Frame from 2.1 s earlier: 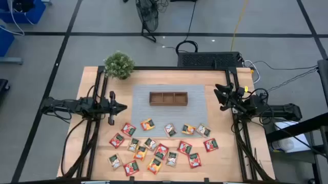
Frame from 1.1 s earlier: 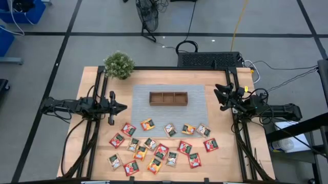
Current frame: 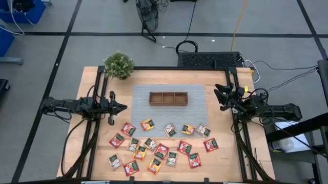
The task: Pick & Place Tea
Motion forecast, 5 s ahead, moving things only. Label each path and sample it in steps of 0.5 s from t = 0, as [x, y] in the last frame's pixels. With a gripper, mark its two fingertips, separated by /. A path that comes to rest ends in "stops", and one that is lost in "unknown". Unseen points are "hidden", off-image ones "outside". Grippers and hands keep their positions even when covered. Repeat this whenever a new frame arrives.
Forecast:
robot's right gripper: [211, 91]/[213, 87] [211, 91]/[213, 87] [211, 91]/[213, 87] [211, 91]/[213, 87] [211, 91]/[213, 87] [211, 91]/[213, 87] [207, 95]/[209, 90] [199, 109]/[200, 103] [203, 127]/[205, 122] [202, 141]/[202, 139] [210, 133]/[210, 133]

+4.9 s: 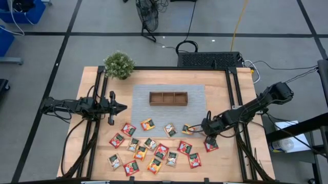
beige tea packet: [203, 130] [203, 127] [204, 123] [204, 122] [204, 122] stops
robot's right gripper: [209, 135]/[209, 135] [209, 128]/[209, 128] [212, 123]/[212, 123] [206, 114]/[206, 114] [201, 113]/[201, 113] [200, 129]/[200, 129] [192, 127]/[192, 127] [200, 129]/[198, 121] [206, 129]/[204, 123] [206, 127]/[204, 122] [205, 126]/[205, 126]

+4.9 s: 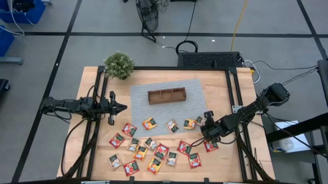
beige tea packet: [202, 121] [201, 120] [201, 120] [201, 120] [201, 120] [199, 118] [191, 107] [179, 96] [171, 93] [167, 91] [165, 90]
robot's right gripper: [205, 126]/[205, 126] [201, 125]/[201, 125] [202, 130]/[200, 125] [201, 127]/[199, 121] [201, 127]/[201, 126] [198, 126]/[198, 126] [189, 110]/[189, 110] [177, 100]/[177, 100] [167, 97]/[167, 97] [163, 95]/[163, 95] [164, 94]/[164, 94]

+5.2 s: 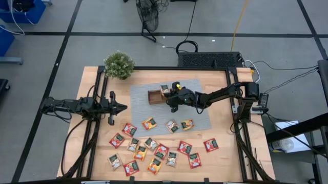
robot's right gripper: [164, 94]/[164, 94] [165, 93]/[165, 92] [164, 94]/[164, 92] [168, 89]/[169, 84] [169, 94]/[169, 90] [167, 97]/[167, 93] [166, 98]/[166, 95] [165, 93]/[165, 93] [166, 98]/[166, 98] [167, 101]/[167, 101] [167, 102]/[167, 102]

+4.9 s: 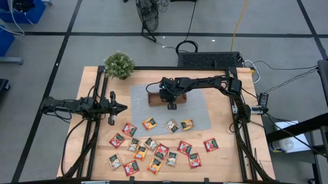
robot's right gripper: [167, 102]/[167, 102] [164, 96]/[164, 96] [163, 96]/[163, 96] [162, 99]/[162, 99] [183, 122]/[183, 121] [179, 130]/[178, 123] [170, 125]/[170, 124] [168, 125]/[168, 125] [182, 129]/[182, 129] [197, 129]/[197, 129] [183, 117]/[183, 117]

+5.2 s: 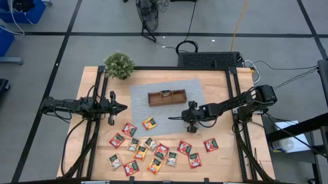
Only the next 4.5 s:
yellow tea packet: [190, 123] hidden [194, 119] hidden hidden hidden [195, 118] stops
robot's right gripper: [184, 119]/[184, 119] [187, 129]/[187, 129] [199, 134]/[199, 134] [190, 122]/[190, 122] [188, 121]/[188, 121] [191, 132]/[191, 132] [198, 143]/[198, 143] [205, 134]/[205, 134] [199, 140]/[198, 132] [199, 139]/[198, 133]

